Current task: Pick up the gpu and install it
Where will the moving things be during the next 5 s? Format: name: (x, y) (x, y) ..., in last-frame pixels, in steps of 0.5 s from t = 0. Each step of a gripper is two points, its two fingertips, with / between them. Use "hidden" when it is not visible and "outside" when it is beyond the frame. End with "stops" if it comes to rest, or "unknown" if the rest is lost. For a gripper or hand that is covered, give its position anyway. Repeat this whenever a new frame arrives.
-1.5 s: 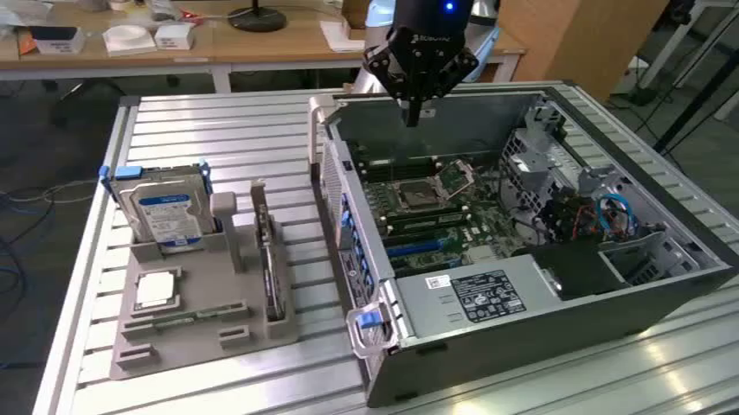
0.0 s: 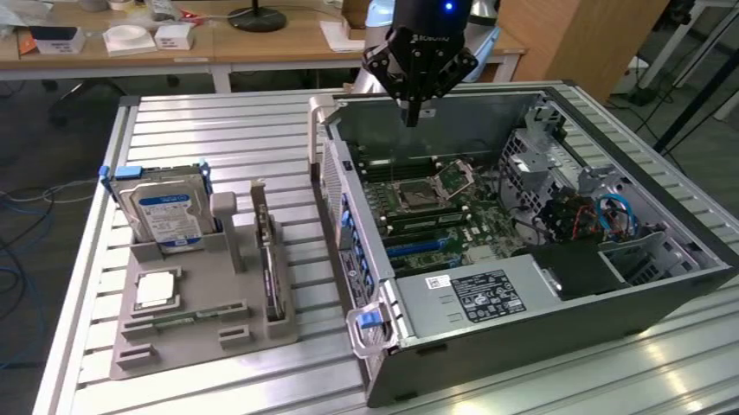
gripper: (405, 120)/(405, 120) (400, 121)/(399, 121) (392, 121)/(392, 121) (384, 122)/(383, 122) (374, 123)/(374, 123) (366, 123)/(365, 123) (359, 124)/(359, 124) stops

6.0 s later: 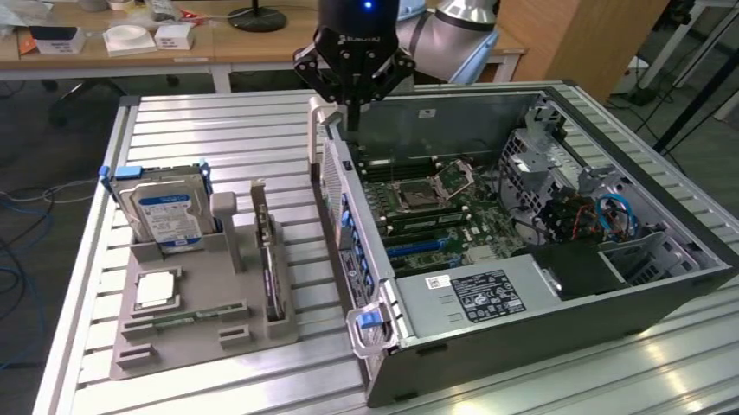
gripper: (348, 125)/(348, 125) (340, 126)/(339, 126) (332, 126)/(332, 126) (327, 126)/(326, 127) (317, 127)/(317, 127) (303, 128)/(303, 128) (288, 130)/(287, 130) (270, 132)/(269, 132) (256, 133)/(255, 133) stops

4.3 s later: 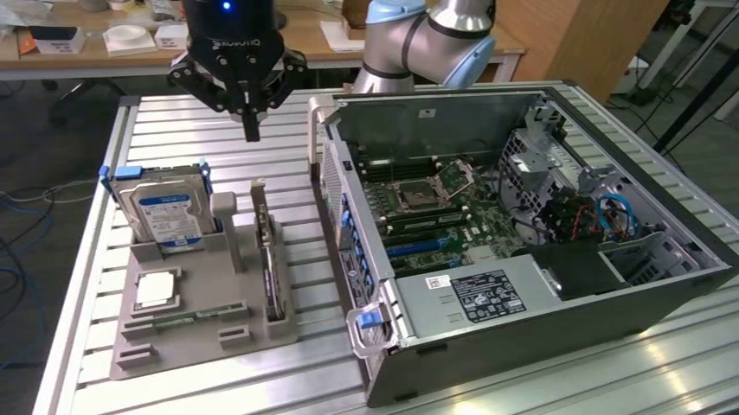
gripper: (251, 134)/(251, 134) (251, 134)/(251, 134) (251, 134)/(251, 134) (251, 134)/(251, 134) (260, 134)/(242, 135) (268, 132)/(233, 134) (268, 132)/(233, 134) (268, 133)/(233, 134) (268, 135)/(234, 137) stops

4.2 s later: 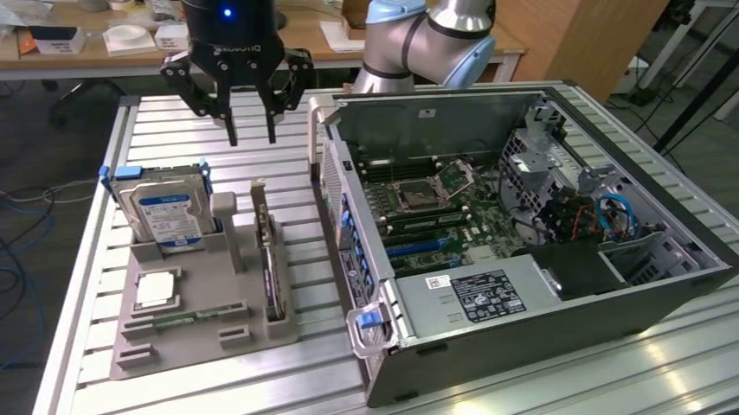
gripper: (268, 136)/(234, 138) (268, 138)/(234, 140) (269, 140)/(235, 142) (269, 142)/(235, 144) (269, 144)/(236, 146) (269, 146)/(236, 148) (269, 148)/(236, 150) (270, 150)/(237, 152) (270, 152)/(237, 154) (270, 156)/(238, 158) (271, 160)/(238, 162)

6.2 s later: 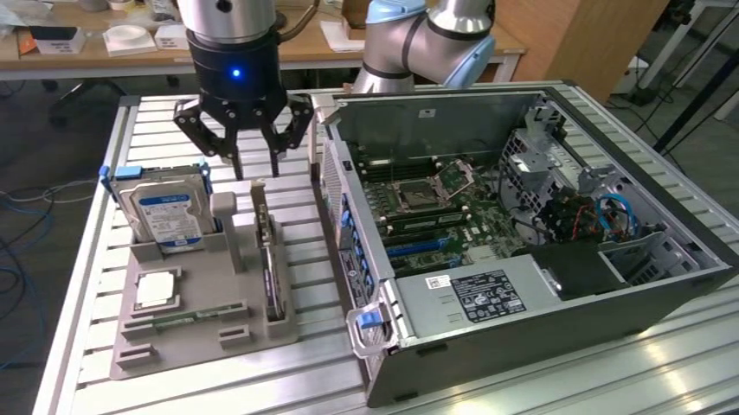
gripper: (272, 170)/(240, 172) (272, 175)/(240, 178) (273, 179)/(241, 182) (274, 183)/(242, 186) (274, 189)/(242, 192) (275, 194)/(243, 197) (276, 200)/(244, 203) (276, 206)/(245, 209) (277, 212)/(245, 215) (278, 218)/(246, 221) (278, 222)/(247, 226)

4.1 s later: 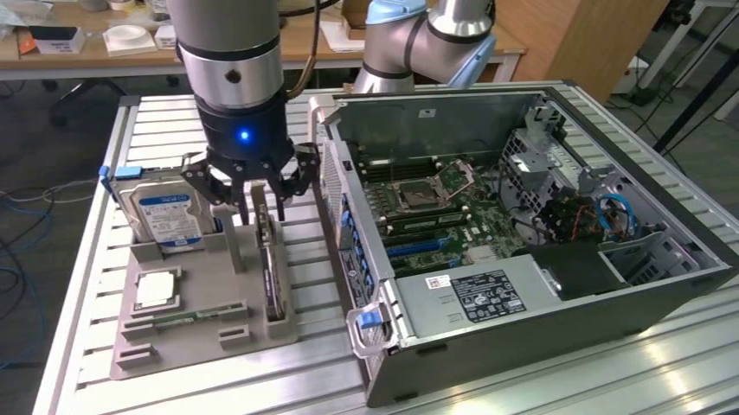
gripper: (277, 213)/(246, 216) (278, 219)/(246, 222) (279, 223)/(247, 227) (279, 228)/(248, 232) (279, 229)/(248, 233) (279, 230)/(248, 233) (278, 234)/(247, 238) (278, 239)/(247, 243) stops

